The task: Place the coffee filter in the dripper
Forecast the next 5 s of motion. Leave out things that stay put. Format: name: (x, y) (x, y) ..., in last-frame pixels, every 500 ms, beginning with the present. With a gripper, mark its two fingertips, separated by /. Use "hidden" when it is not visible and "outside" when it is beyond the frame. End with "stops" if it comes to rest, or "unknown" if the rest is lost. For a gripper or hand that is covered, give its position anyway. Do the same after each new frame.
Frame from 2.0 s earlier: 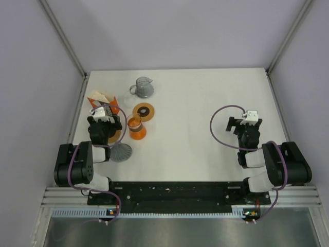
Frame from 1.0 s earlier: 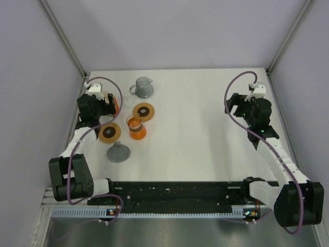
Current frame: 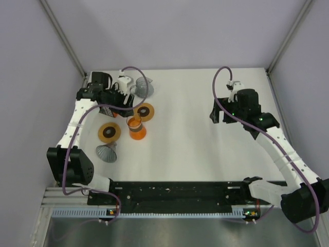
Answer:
orange glass carafe: (137, 128) (137, 127) (152, 128) (173, 131) (179, 130) stops
wooden ring holder: (143, 112) (144, 112) (144, 112) (143, 112) (143, 112) (143, 112) (143, 112) (144, 112) (144, 111) (148, 107) (156, 101)
grey ribbed cone dripper: (107, 153) (117, 152) (124, 151) (124, 150) hidden (106, 152) (114, 153) (122, 151) (125, 150) (118, 151) (109, 152)
robot's left gripper: (123, 108)/(133, 114) (127, 113)/(134, 117) (146, 120)/(146, 120) (174, 120)/(174, 120) (176, 114)/(181, 120) (145, 93)/(154, 96) (136, 101)/(141, 103) (138, 107)/(143, 109) (141, 109)/(141, 109) (147, 108)/(147, 108) (155, 99)/(155, 99)
robot's right gripper: (211, 115)/(227, 113) (210, 116)/(227, 114) (210, 116)/(227, 114) (213, 116)/(231, 114) (215, 116)/(234, 113) (215, 116)/(233, 113) (215, 118)/(233, 115) (216, 118)/(234, 115) (216, 118)/(234, 115) (212, 116)/(230, 112) (179, 102)/(194, 99)

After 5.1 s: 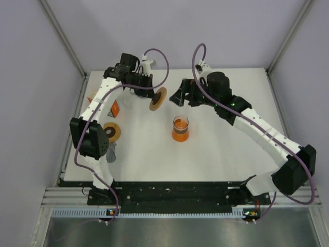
wooden ring holder: (158, 99) (163, 100) (168, 92) (175, 86) (175, 92) (175, 94) (172, 100) (174, 102) (174, 104) (179, 111) (181, 120)
grey ribbed cone dripper: (106, 152) (109, 153) (119, 152) (123, 151) (119, 152) (110, 153) (107, 152) (115, 153) (123, 151) (120, 151) (112, 153)
robot's left gripper: (155, 98)/(155, 98) (160, 98)/(160, 98) (156, 94)/(162, 96) (149, 78)/(159, 77) (162, 90)/(168, 88) (168, 93)/(168, 93) (165, 95)/(166, 95) (169, 98)/(169, 98) (168, 98)/(170, 97) (142, 85)/(151, 85) (139, 84)/(148, 85)
robot's right gripper: (170, 98)/(185, 97) (162, 96)/(171, 97) (170, 95)/(171, 95) (178, 97)/(179, 96) (178, 99)/(178, 99) (175, 108)/(177, 103) (181, 90)/(198, 75) (175, 101)/(189, 92) (179, 100)/(182, 98) (184, 108)/(189, 105) (185, 118)/(190, 114)

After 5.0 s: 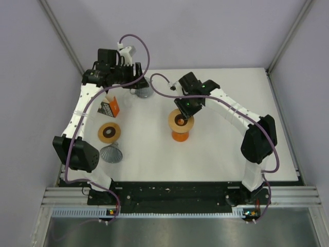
clear glass dripper: (128, 100) (128, 100) (128, 100) (128, 100) (128, 100) (129, 100) (150, 91) (167, 98) (176, 105) (180, 110) (180, 114)
grey ribbed cone dripper: (111, 153) (110, 153) (112, 153) (122, 151) (123, 151) (116, 153) (108, 153) (108, 153) (115, 153) (121, 151) (120, 152)
robot's left gripper: (139, 84)/(148, 85) (138, 84)/(148, 85) (123, 80)/(134, 83) (120, 87)/(128, 92) (122, 93)/(125, 95) (124, 97)/(124, 97) (147, 88)/(147, 88) (162, 96)/(162, 96) (172, 105)/(172, 105) (176, 111)/(176, 111) (175, 113)/(175, 113)
robot's right gripper: (185, 118)/(190, 114) (181, 119)/(190, 112) (180, 110)/(192, 102) (196, 107)/(212, 99) (197, 108)/(214, 100) (196, 109)/(213, 101) (171, 92)/(186, 85) (172, 96)/(174, 95) (185, 103)/(185, 103) (188, 109)/(188, 109) (187, 112)/(187, 112)

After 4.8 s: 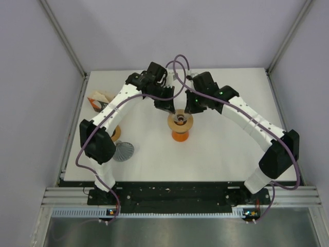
grey ribbed cone dripper: (123, 151) (116, 153) (109, 153) (107, 153) (116, 153) (123, 151) (118, 153) (111, 153) (107, 153) (109, 153) (117, 153)
robot's left gripper: (175, 113)/(175, 113) (175, 115)/(175, 115) (174, 115)/(174, 115) (174, 116)/(174, 116) (173, 115)/(173, 115) (172, 112)/(173, 113) (169, 111)/(174, 113) (164, 105)/(170, 106) (150, 98)/(157, 98) (117, 87)/(125, 85) (92, 96)/(100, 89)
robot's right gripper: (187, 111)/(187, 111) (187, 113)/(187, 113) (186, 114)/(186, 114) (185, 115)/(186, 115) (184, 113)/(185, 113) (183, 112)/(184, 112) (183, 115)/(187, 115) (183, 115)/(187, 114) (181, 115)/(189, 112) (180, 107)/(191, 103) (185, 107)/(197, 103)

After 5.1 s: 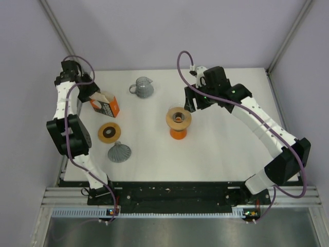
orange coffee filter box: (105, 104) (106, 104) (111, 105) (125, 107) (139, 114) (141, 116) (142, 119) (143, 121) (143, 121) (143, 116) (141, 107)
white paper coffee filter: (102, 99) (102, 99) (108, 101) (122, 104) (136, 111) (139, 113) (141, 116) (143, 119) (144, 118) (144, 114) (142, 106)
grey ribbed cone dripper: (119, 152) (122, 151) (113, 153) (108, 153) (110, 153) (116, 153) (122, 151) (116, 153) (109, 153) (109, 153) (115, 153)
robot's left gripper: (91, 99)/(99, 92) (94, 102)/(99, 97) (102, 101)/(102, 101) (121, 98)/(121, 98) (134, 107)/(134, 107) (136, 108)/(136, 108) (139, 111)/(139, 111) (135, 110)/(141, 112) (137, 102)/(143, 104) (138, 103)/(143, 104) (138, 97)/(142, 99)
robot's right gripper: (185, 108)/(197, 103) (185, 109)/(197, 104) (185, 109)/(197, 104) (172, 109)/(182, 102) (152, 100)/(162, 97) (144, 109)/(152, 108) (150, 113)/(150, 113) (149, 113)/(149, 113) (149, 113)/(149, 113) (150, 110)/(151, 110) (149, 100)/(149, 100)

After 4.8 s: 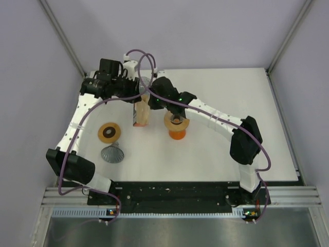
orange coffee filter box: (142, 110) (140, 103) (139, 103) (142, 104) (142, 101) (143, 99) (142, 99) (139, 101) (139, 101) (144, 98) (156, 88)
white paper coffee filter: (142, 108) (141, 102) (140, 102) (143, 102) (144, 100) (144, 98) (142, 97) (139, 97) (140, 98) (141, 95) (129, 82)
grey ribbed cone dripper: (113, 153) (119, 152) (119, 152) (113, 153) (108, 153) (113, 153) (119, 152) (119, 152) (113, 153) (109, 153) (115, 153)
robot's left gripper: (137, 98)/(141, 99) (140, 90)/(144, 91) (141, 89)/(144, 90) (139, 86)/(142, 87) (155, 90)/(158, 91) (145, 88)/(148, 89) (140, 88)/(144, 90) (140, 90)/(143, 92) (142, 94)/(142, 94) (144, 85)/(144, 85) (128, 69)/(128, 69)
robot's right gripper: (149, 103)/(149, 103) (148, 97)/(148, 97) (148, 98)/(148, 98) (153, 98)/(153, 98) (153, 95)/(154, 95) (154, 94)/(154, 94) (152, 93)/(153, 93) (150, 94)/(150, 94) (150, 94)/(151, 94) (154, 93)/(154, 94) (163, 84)/(164, 84)

